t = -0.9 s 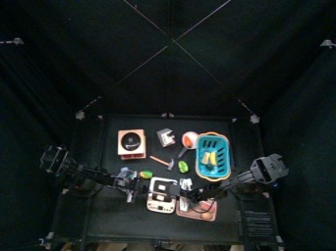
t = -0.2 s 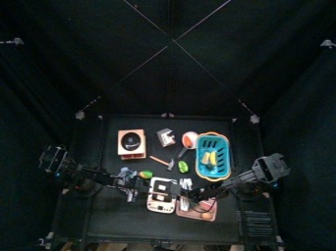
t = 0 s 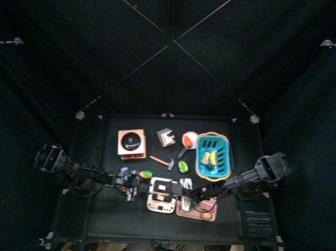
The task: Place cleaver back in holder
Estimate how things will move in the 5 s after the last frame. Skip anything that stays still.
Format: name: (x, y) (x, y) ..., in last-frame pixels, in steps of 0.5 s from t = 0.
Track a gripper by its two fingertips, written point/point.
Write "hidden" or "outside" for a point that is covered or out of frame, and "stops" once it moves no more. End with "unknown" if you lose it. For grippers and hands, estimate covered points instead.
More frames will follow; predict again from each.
wooden toy cleaver: (164, 194) (166, 192) (167, 186) (168, 173) (171, 156) (173, 148) (172, 147) (172, 146) (172, 146) (171, 144) (170, 141)
robot's left gripper: (152, 183)/(149, 195) (149, 164)/(149, 175) (149, 144)/(152, 154) (154, 130)/(159, 138) (158, 120)/(165, 126) (159, 123)/(166, 129) (161, 125)/(168, 131) stops
robot's right gripper: (172, 199)/(172, 196) (174, 195)/(175, 192) (175, 189)/(175, 187) (176, 177)/(177, 175) (177, 161)/(178, 159) (179, 155)/(181, 153) (177, 153)/(179, 151) (175, 152)/(177, 151) (177, 154)/(179, 153) (177, 147)/(180, 145) (175, 146)/(177, 144)

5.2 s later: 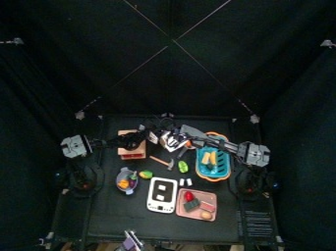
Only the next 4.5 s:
robot's left gripper: (161, 126)/(168, 132) (161, 126)/(168, 132) (161, 126)/(168, 132) (161, 126)/(167, 132) (161, 126)/(168, 132) (161, 126)/(168, 132) (158, 124)/(165, 131) (155, 129)/(161, 137) (153, 156)/(154, 167) (149, 172)/(147, 184)
robot's right gripper: (175, 146)/(177, 144) (175, 147)/(177, 145) (174, 145)/(176, 144) (170, 142)/(172, 141) (166, 138)/(170, 136) (164, 139)/(172, 132) (165, 145)/(173, 137) (171, 156)/(179, 148) (172, 167)/(178, 159) (177, 177)/(180, 167)

